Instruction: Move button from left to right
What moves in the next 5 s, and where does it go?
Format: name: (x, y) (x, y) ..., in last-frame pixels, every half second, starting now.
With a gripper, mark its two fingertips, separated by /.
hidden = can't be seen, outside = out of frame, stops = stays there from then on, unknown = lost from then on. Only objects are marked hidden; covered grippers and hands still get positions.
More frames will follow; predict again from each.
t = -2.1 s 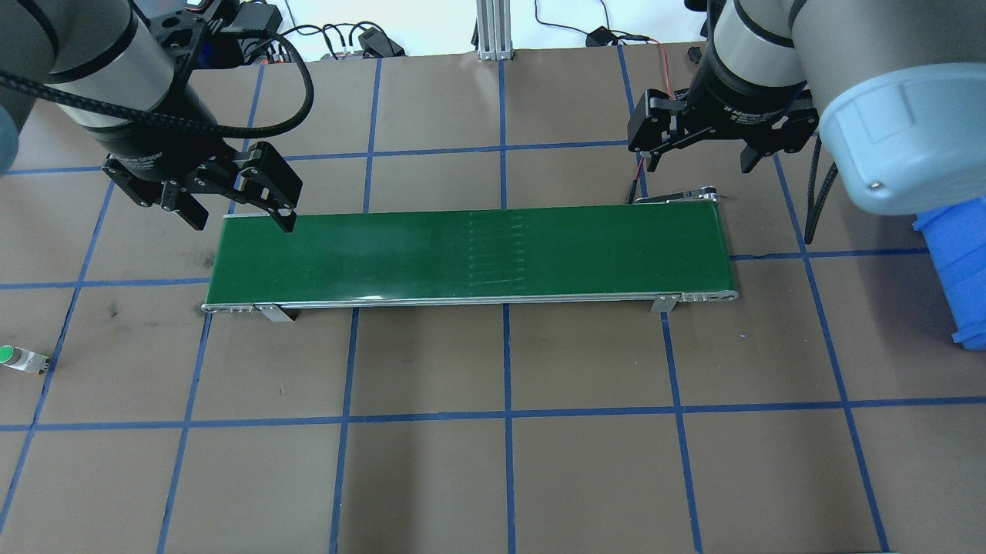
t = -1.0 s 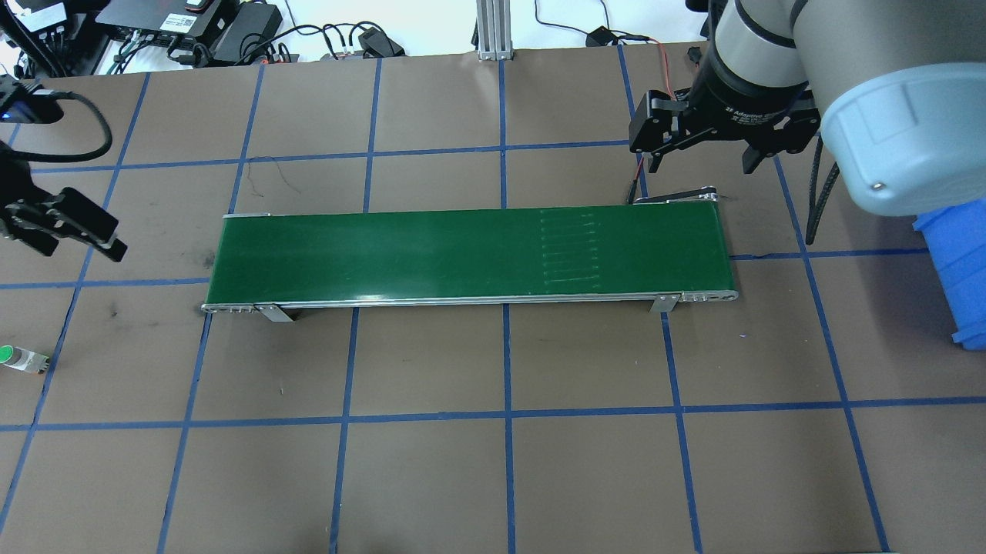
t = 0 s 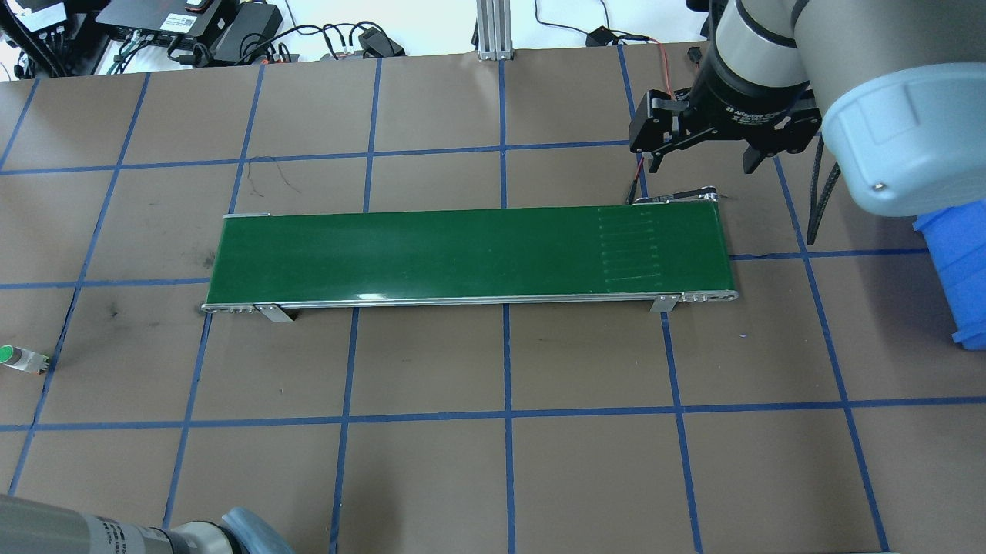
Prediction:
green-capped push button: (23, 359) (23, 359) (23, 359) (23, 359) (23, 359) (23, 330) (23, 281) (103, 248) (183, 234) (209, 238) (217, 244)
robot's left gripper: outside outside outside/(10, 375) outside/(26, 374) (18, 373)/(19, 373) (13, 364)/(13, 364) (7, 305)/(7, 305) (134, 252)/(134, 252) (200, 247)/(200, 247) (223, 255)/(223, 255) (214, 262)/(243, 261)

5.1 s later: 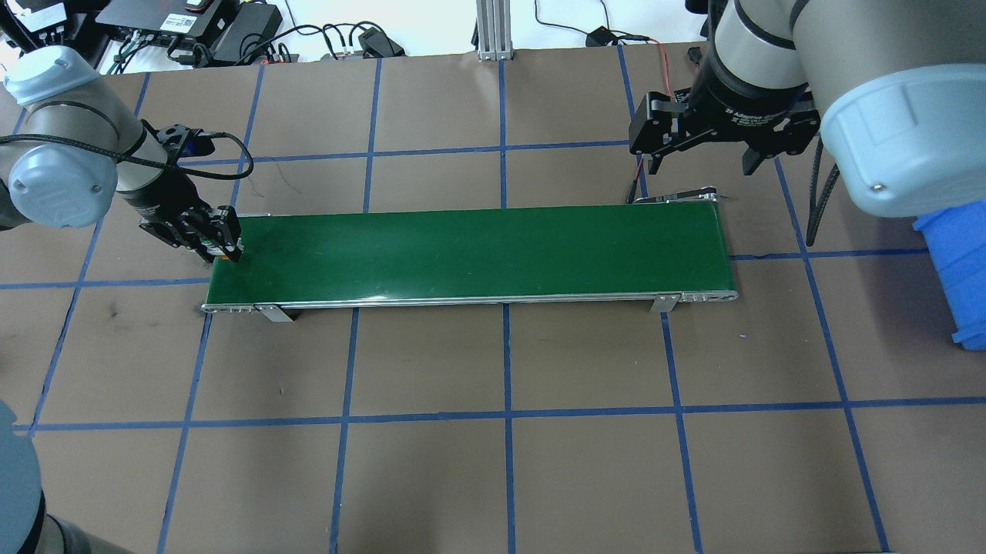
green-capped push button: (217, 245) (239, 249) (278, 248) (320, 247) (356, 246) (389, 245) (421, 244) (456, 243) (490, 241) (526, 240) (559, 239)
robot's left gripper: (205, 260)/(250, 258) (220, 254)/(274, 252) (240, 231)/(302, 229) (242, 232)/(311, 231) (242, 232)/(311, 231) (243, 231)/(311, 231) (243, 231)/(311, 231) (243, 230)/(311, 231) (234, 229)/(303, 232) (232, 212)/(303, 217) (231, 207)/(302, 212)
robot's right gripper: (655, 167)/(743, 169) (655, 167)/(743, 169) (655, 167)/(743, 169) (655, 167)/(743, 169) (648, 175)/(731, 177) (637, 210)/(708, 213) (639, 230)/(705, 238) (637, 231)/(702, 240) (619, 225)/(682, 240) (607, 212)/(667, 230) (582, 195)/(639, 217)

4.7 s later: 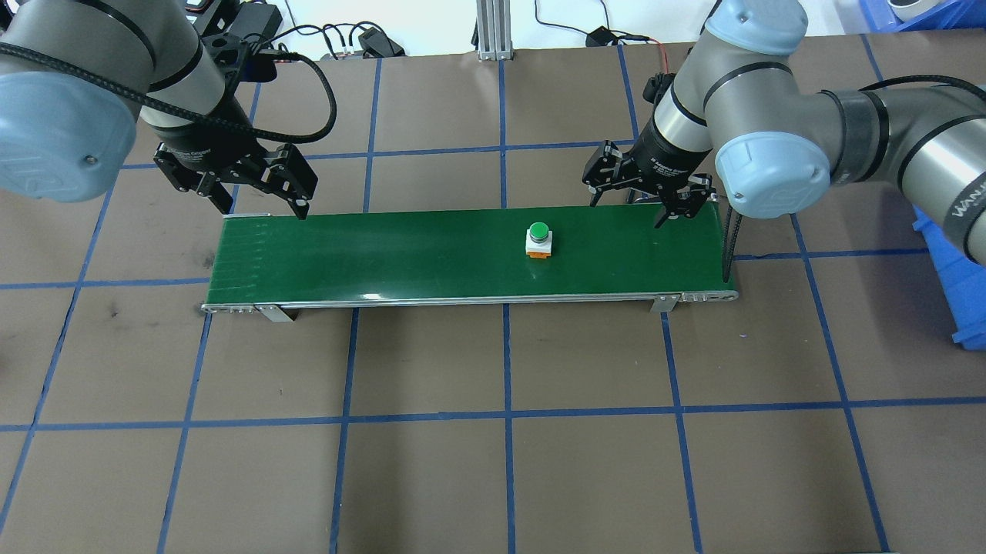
green-capped push button: (538, 240) (572, 239) (594, 239) (636, 237) (695, 209) (806, 177) (931, 169) hidden hidden hidden hidden
robot's right gripper: (598, 204)/(657, 225) (576, 196)/(632, 217) (588, 222)/(645, 230) (631, 242)/(636, 242) (671, 230)/(671, 230) (786, 175)/(786, 175) (968, 181)/(968, 181) outside outside outside outside

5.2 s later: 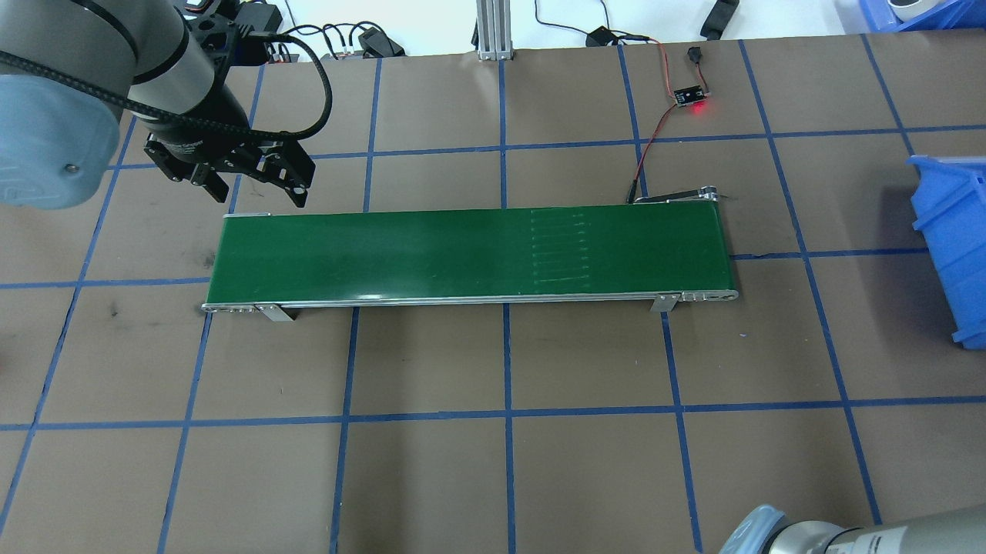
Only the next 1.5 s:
robot's right gripper: outside (962, 186)/outside (755, 171)/(835, 158) (681, 189)/(762, 182)

